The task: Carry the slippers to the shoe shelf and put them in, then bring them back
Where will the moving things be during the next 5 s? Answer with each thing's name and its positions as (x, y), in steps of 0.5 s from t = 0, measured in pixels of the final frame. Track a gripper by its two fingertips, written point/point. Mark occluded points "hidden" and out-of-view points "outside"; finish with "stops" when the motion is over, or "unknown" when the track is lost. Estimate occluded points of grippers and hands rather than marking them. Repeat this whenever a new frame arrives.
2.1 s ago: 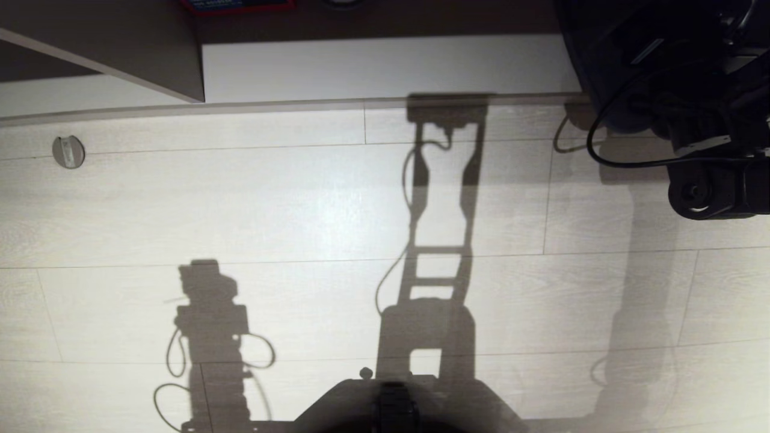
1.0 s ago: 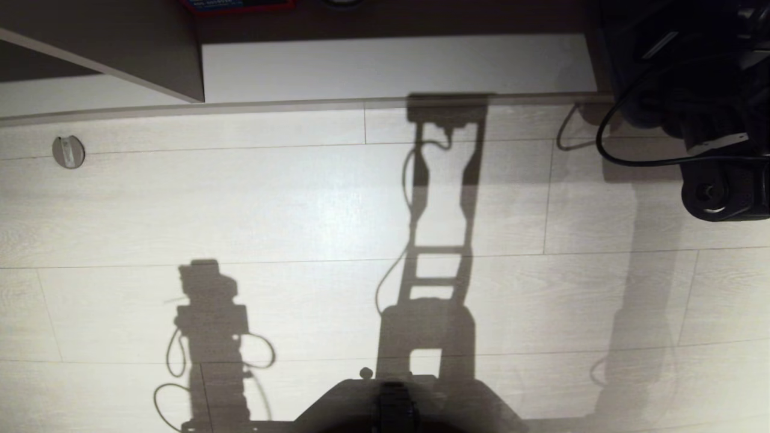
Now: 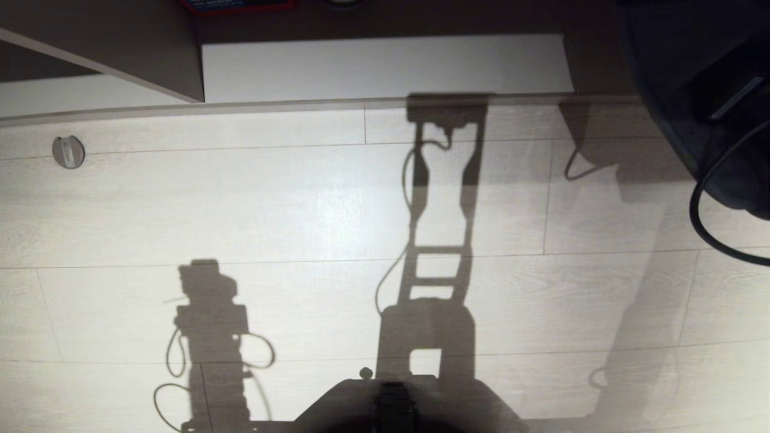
dark blue slipper: (701, 78) (717, 193) (734, 298) (727, 358) (718, 400) (711, 403) (704, 406) stops
dark blue slipper: hidden hidden (761, 214) (765, 300) (766, 367) (762, 375) (759, 383) stops
robot's right gripper: (709, 51)/(712, 52) (725, 172)/(728, 172) outside outside outside outside stops

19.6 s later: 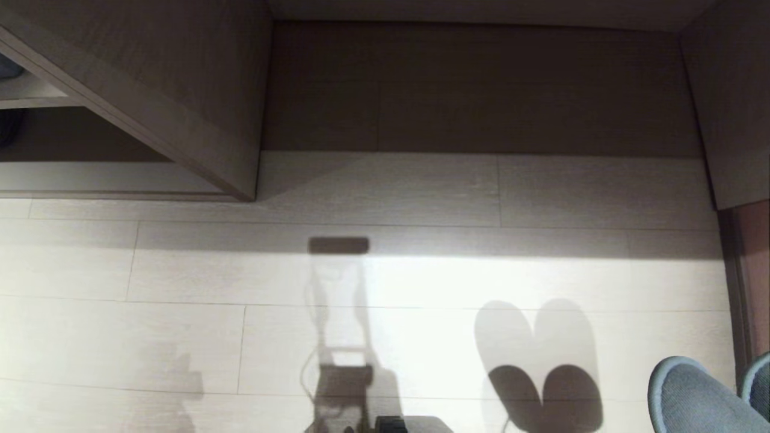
dark blue slipper: (703, 407) (702, 407) (701, 407) (700, 407) (700, 407) (701, 402) (720, 337) (739, 273) (750, 215) (709, 194) (677, 155)
dark blue slipper: (759, 386) (758, 386) (758, 386) (758, 386) (757, 385) (757, 385) hidden hidden hidden (753, 145) (737, 141)
robot's right gripper: outside outside outside outside outside outside outside outside outside (733, 181)/(737, 181) (714, 126)/(717, 126)

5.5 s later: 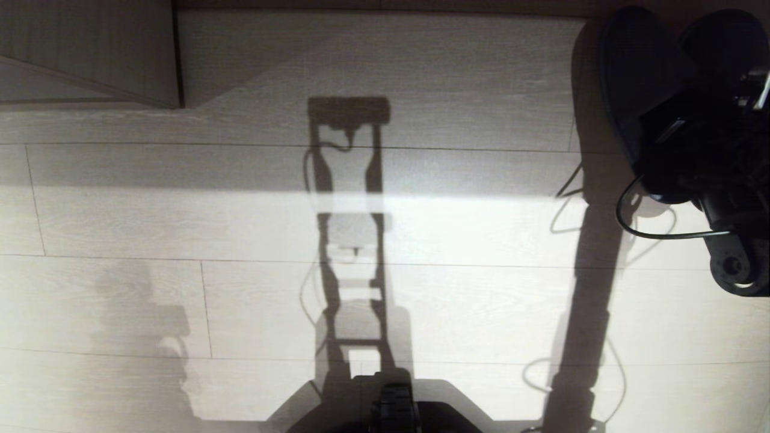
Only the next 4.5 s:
dark blue slipper: (650, 105) (630, 84) (626, 83) (619, 88) (611, 92) (608, 94) stops
dark blue slipper: (717, 101) (697, 84) (692, 82) (687, 92) (681, 99) stops
robot's right gripper: (685, 89)/(688, 89) (666, 68)/(668, 68) (657, 73)/(660, 73) (648, 81)/(655, 81) (629, 87)/(672, 87) (627, 92)/(687, 92) (639, 90)/(709, 91) (638, 106)/(710, 108) (644, 130)/(720, 130) (670, 131)/(754, 131)

